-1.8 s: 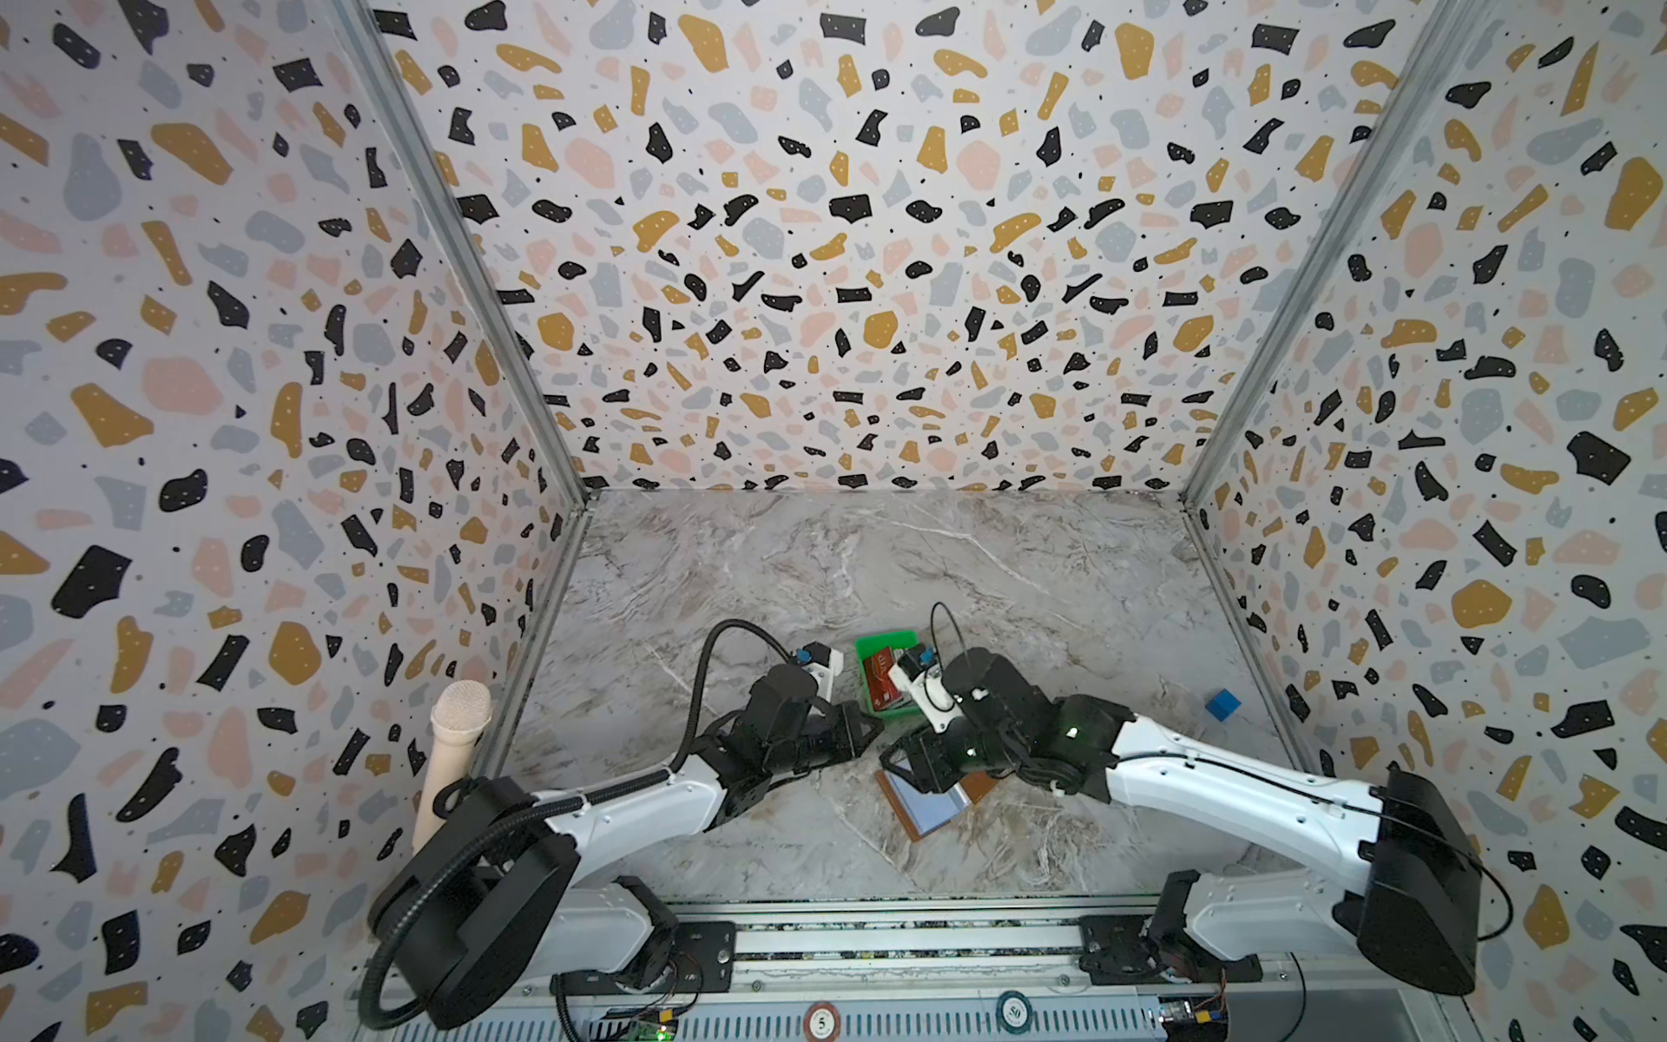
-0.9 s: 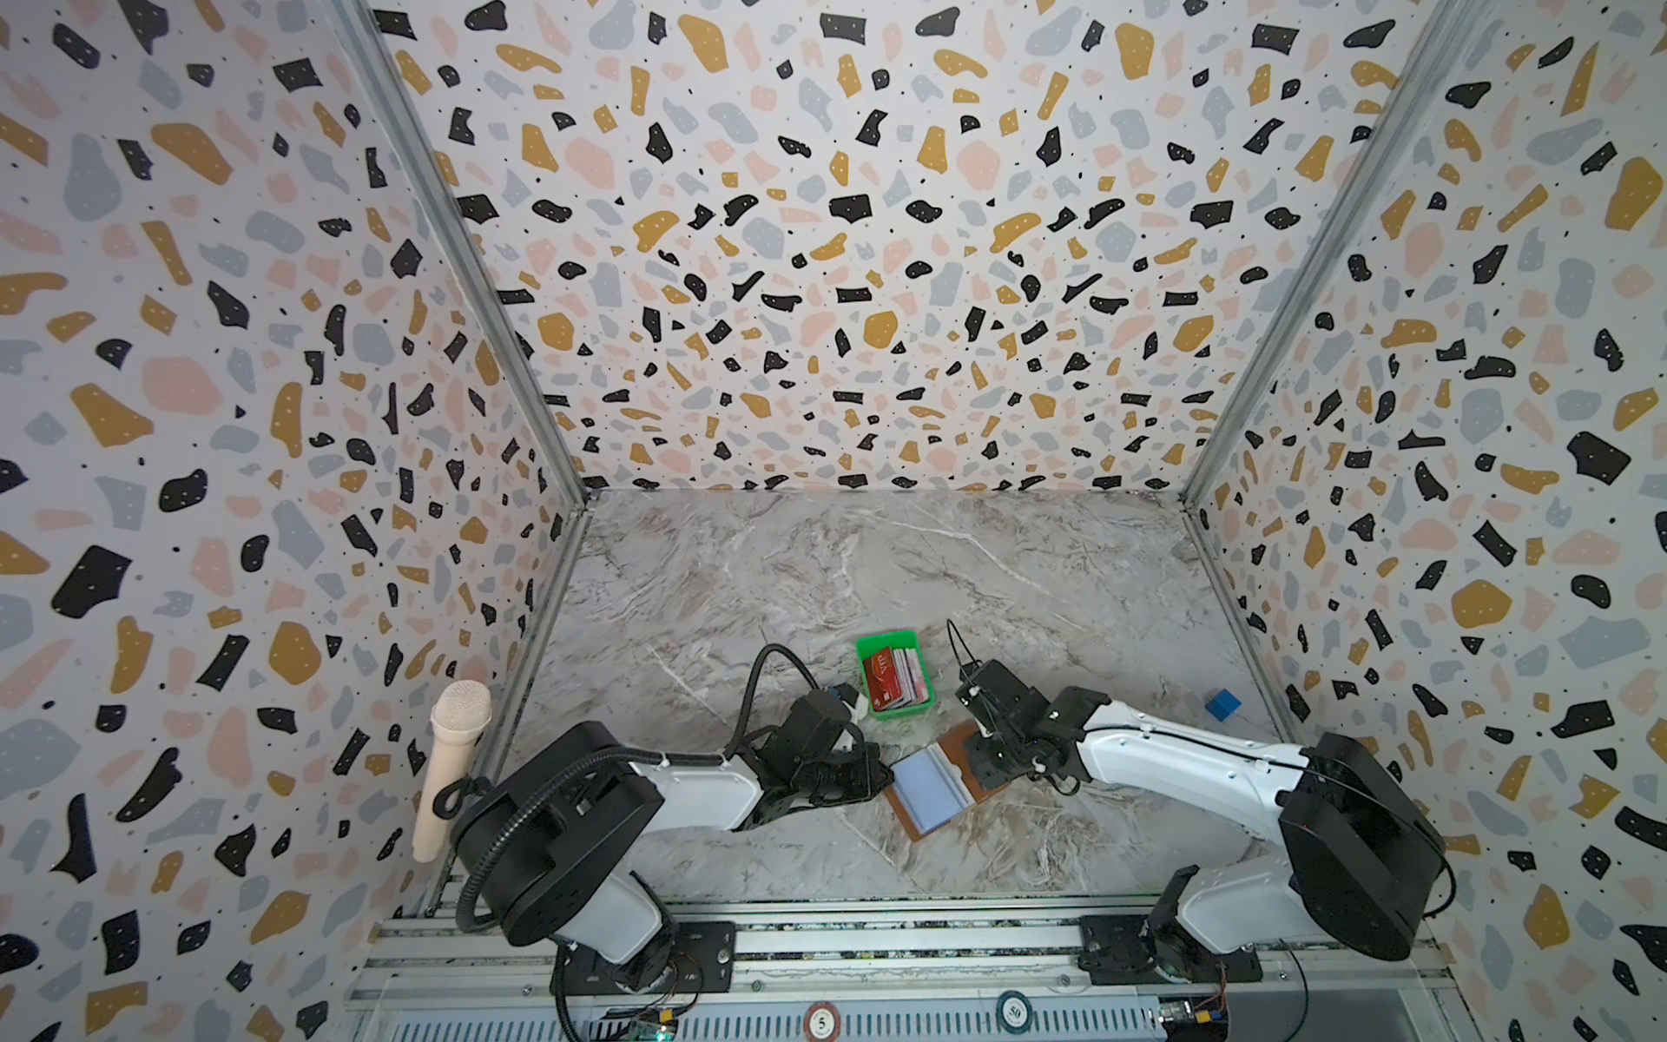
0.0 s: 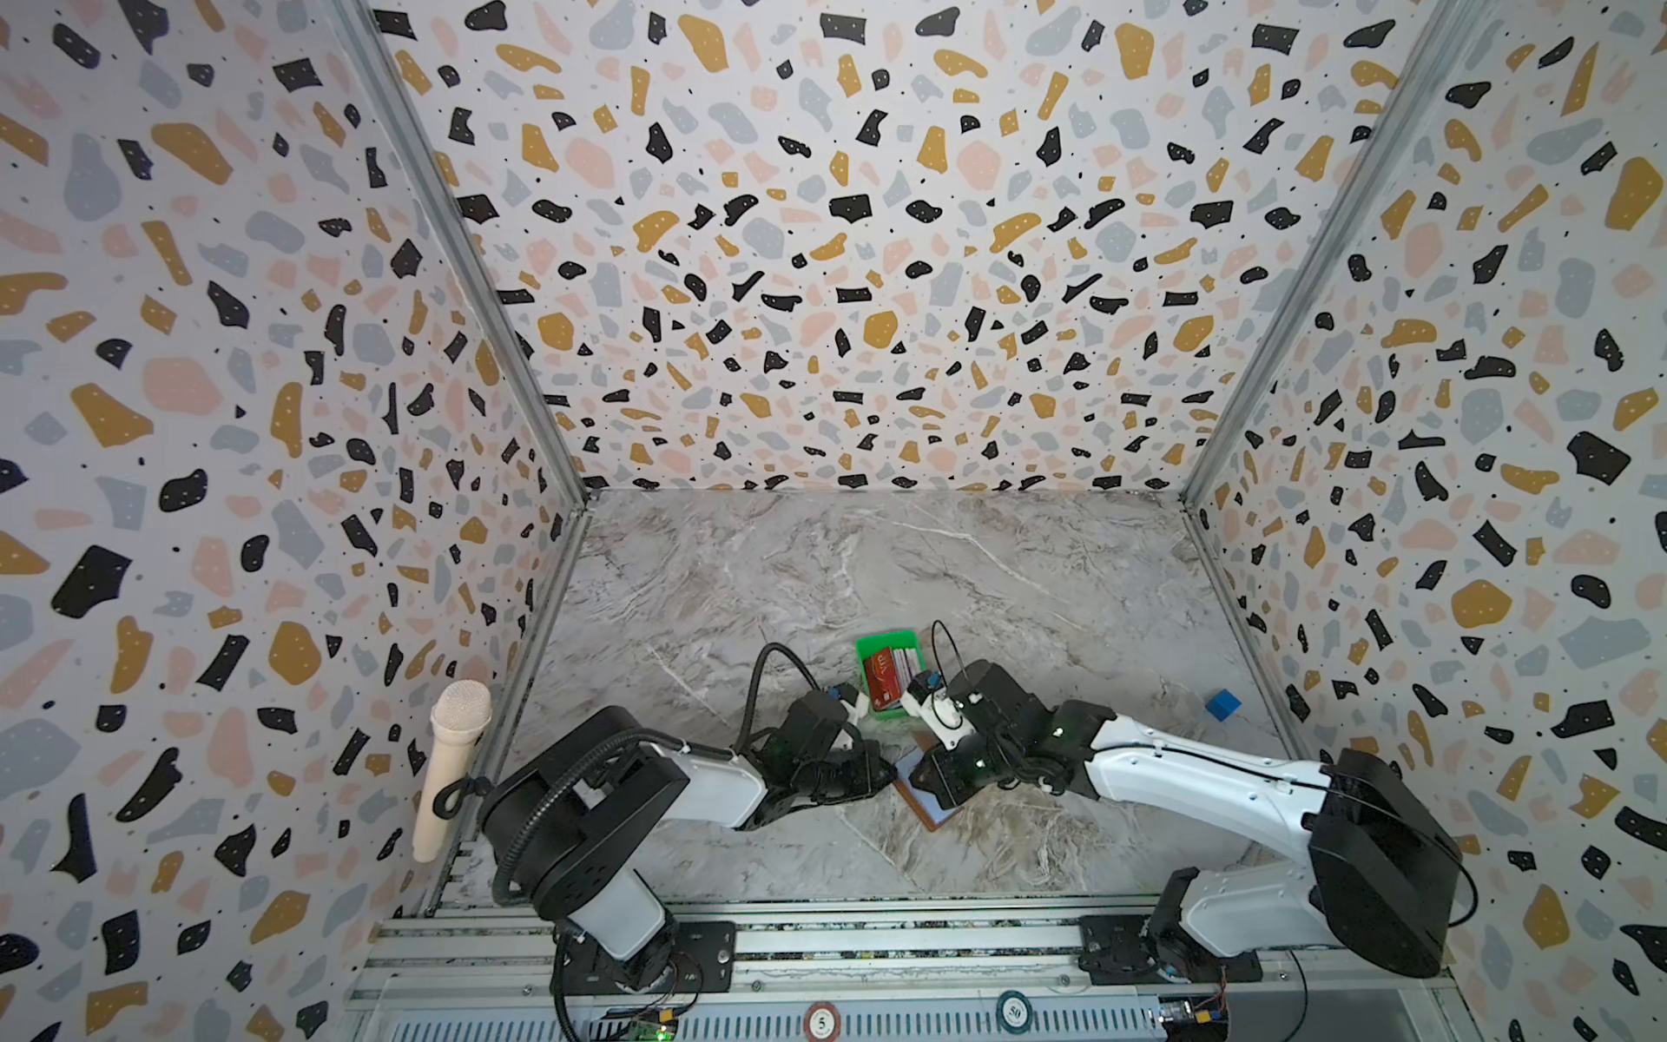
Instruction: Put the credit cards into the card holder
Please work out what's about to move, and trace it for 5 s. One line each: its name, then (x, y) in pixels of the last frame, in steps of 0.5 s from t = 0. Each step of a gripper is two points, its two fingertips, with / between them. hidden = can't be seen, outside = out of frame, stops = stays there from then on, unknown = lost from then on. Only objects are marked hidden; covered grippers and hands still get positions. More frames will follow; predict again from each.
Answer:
brown leather card holder: (943, 779) (930, 779) hidden hidden hidden (943, 776) (972, 737) hidden hidden (930, 787) (930, 787)
robot's left gripper: (893, 773)/(893, 773) (905, 749)/(905, 749) (911, 789)/(911, 789) (915, 788)/(915, 788) (907, 746)/(907, 746) (924, 772)/(924, 772) (895, 774)/(895, 774) (861, 739)/(861, 739) (887, 766)/(887, 766) (921, 772)/(921, 772) (921, 773)/(921, 773)
robot's right gripper: (908, 779)/(909, 779) (894, 823)/(896, 823) (895, 822)/(907, 814) (965, 746)/(991, 743) (949, 797)/(978, 789) (947, 795)/(974, 788) (976, 756)/(982, 756) (962, 786)/(969, 782) (888, 816)/(917, 795) (920, 749)/(945, 738) (948, 742)/(964, 738)

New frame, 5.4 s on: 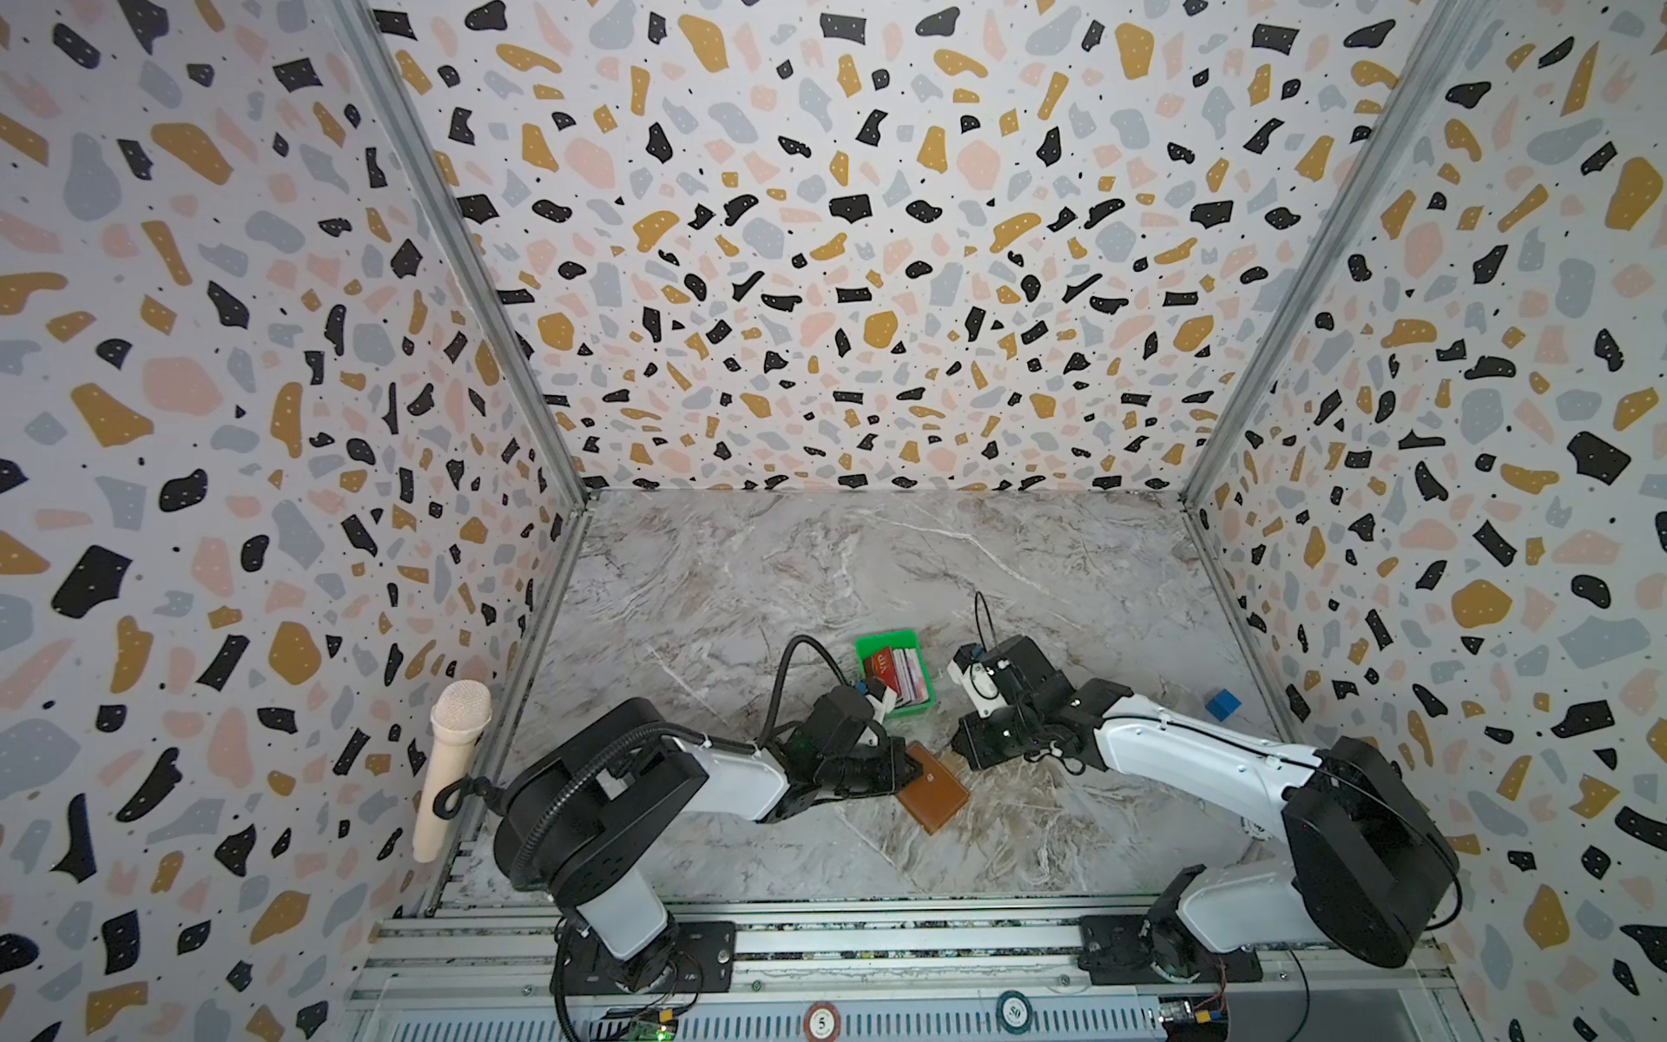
robot's right gripper: (949, 742)/(953, 741) (944, 751)/(945, 751) (930, 774)/(930, 774) (926, 774)/(926, 774) (922, 776)/(923, 776) (920, 771)/(920, 771) (923, 764)/(923, 764) (918, 766)/(919, 766) stops

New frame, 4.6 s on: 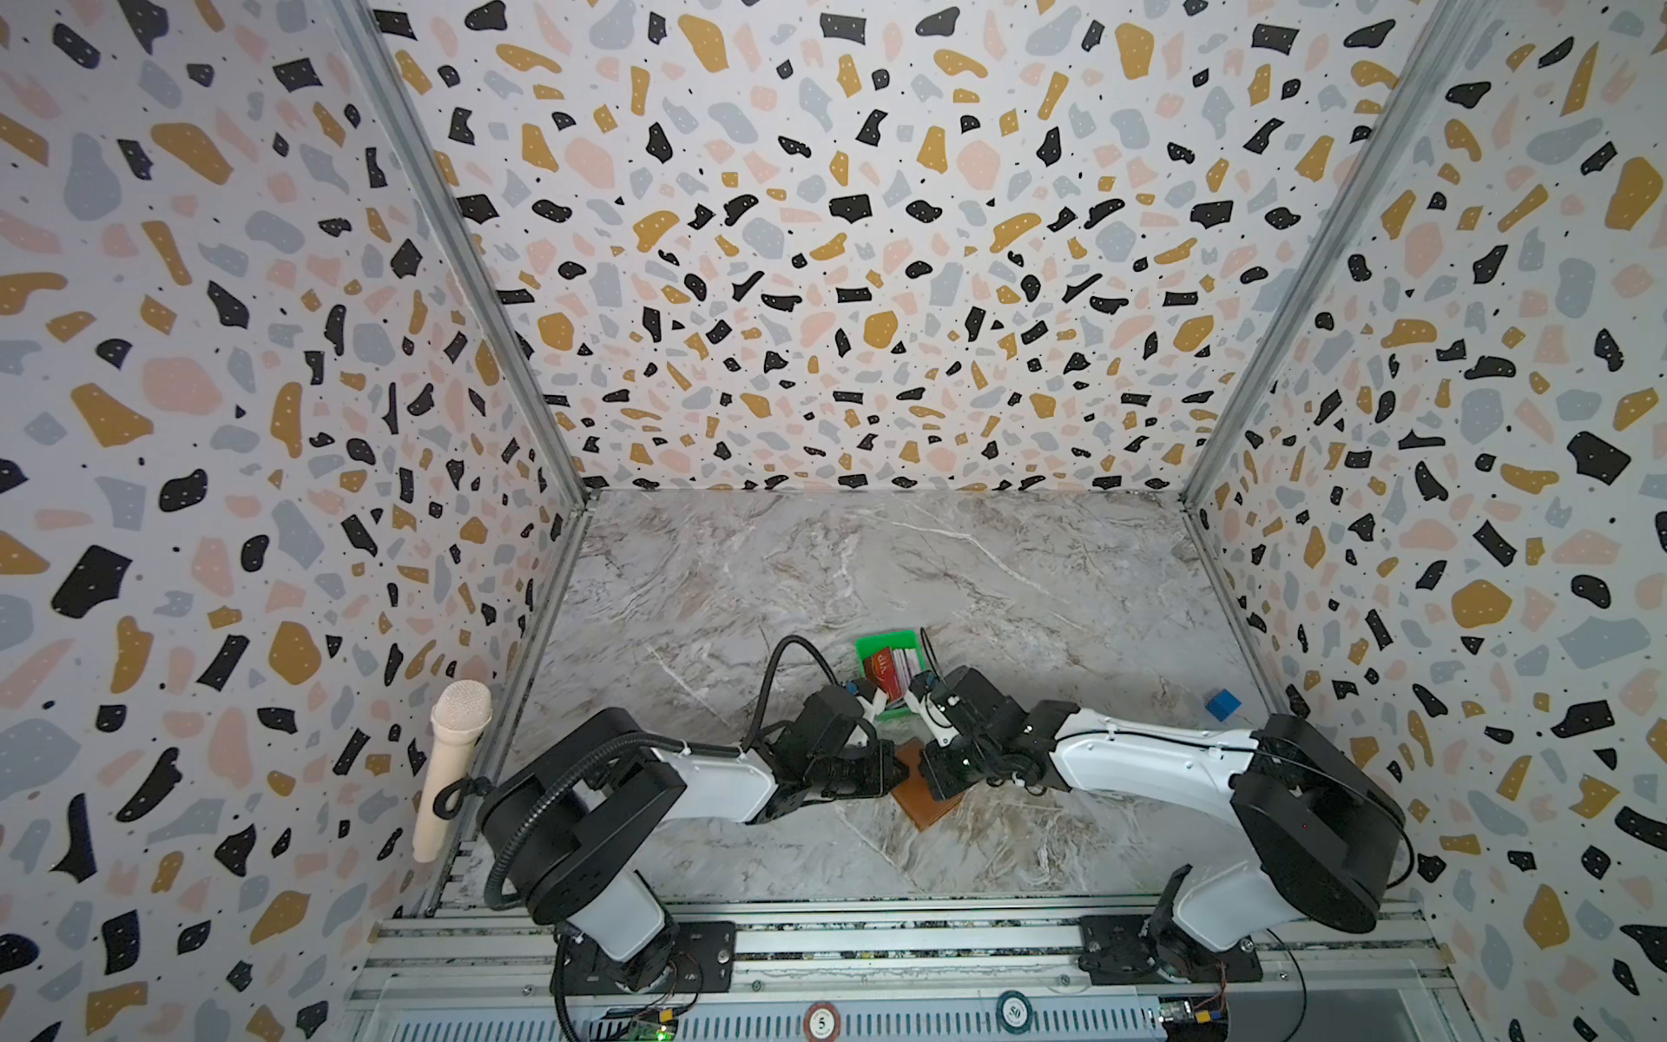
robot's left gripper: (907, 774)/(907, 774) (905, 773)/(905, 773) (894, 747)/(903, 746) (833, 628)/(887, 634) (667, 600)/(744, 579) (573, 673)/(638, 641) (593, 675)/(658, 645) stops
robot's right gripper: (916, 772)/(916, 772) (919, 782)/(919, 782) (894, 768)/(914, 756) (913, 701)/(965, 675) (954, 676)/(1013, 660) (963, 659)/(1023, 637) (999, 639)/(1061, 623) (1089, 614)/(1158, 618) (1089, 650)/(1153, 655) stops

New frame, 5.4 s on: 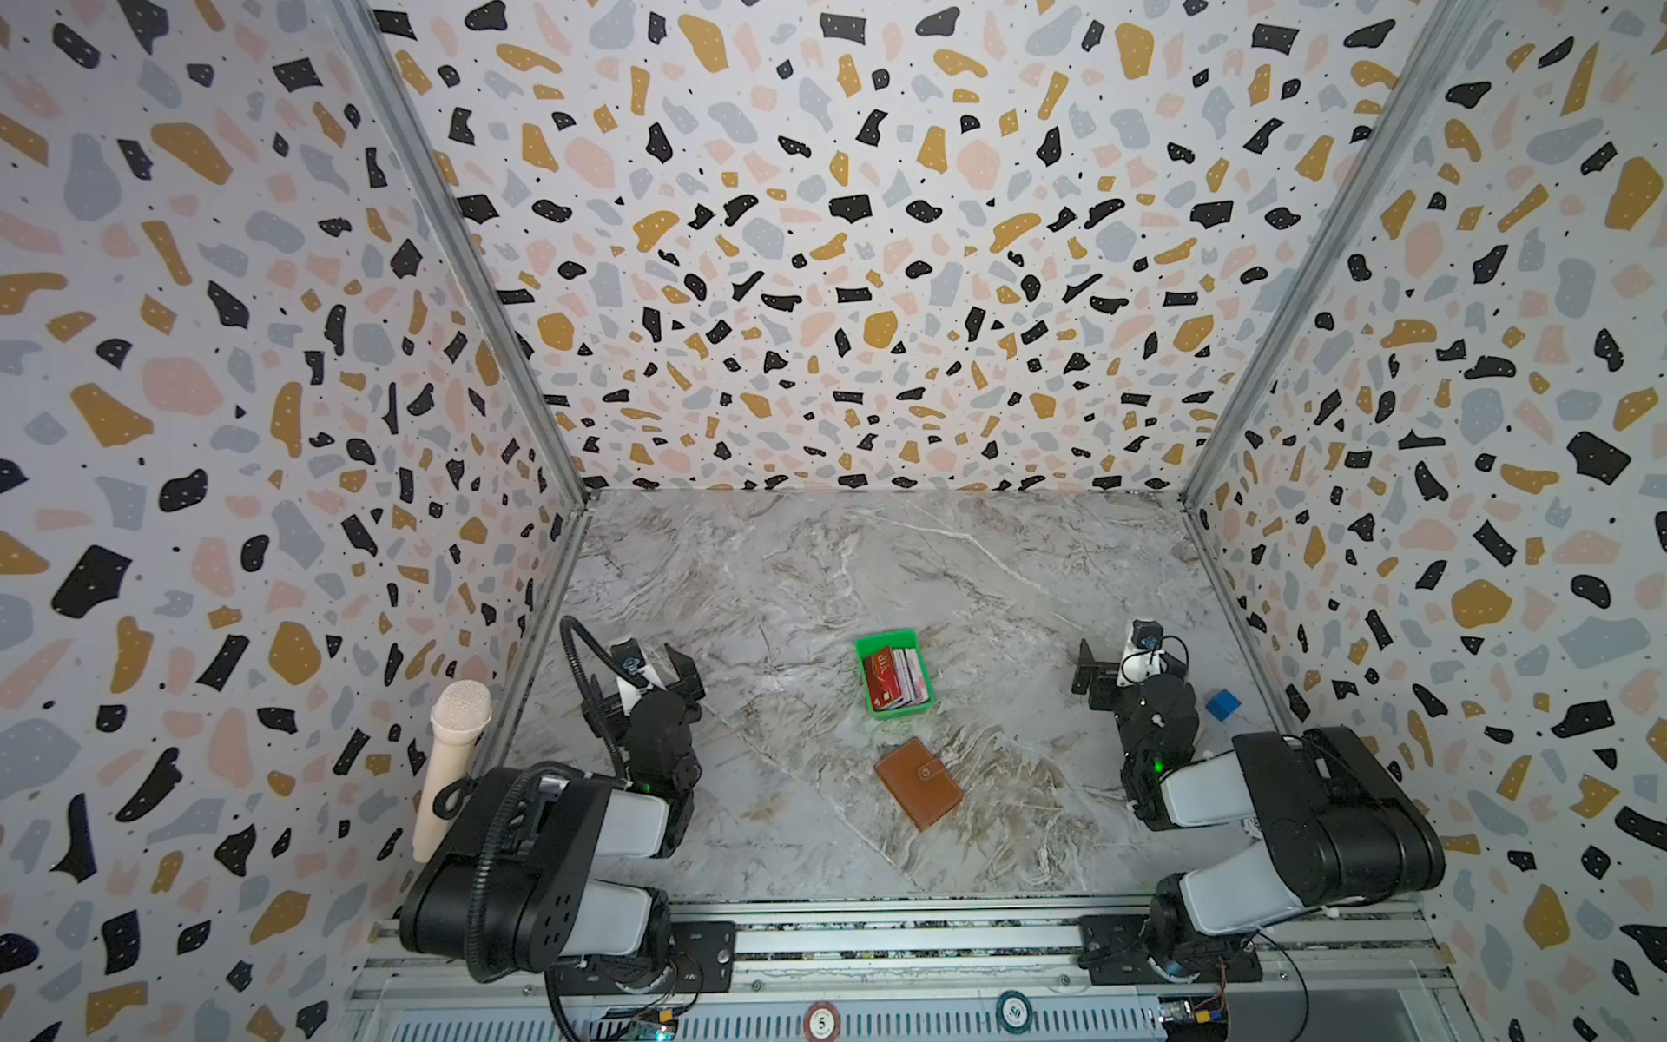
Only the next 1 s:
robot's left gripper: (597, 677)/(663, 650) (590, 641)/(660, 608) (597, 678)/(664, 653)

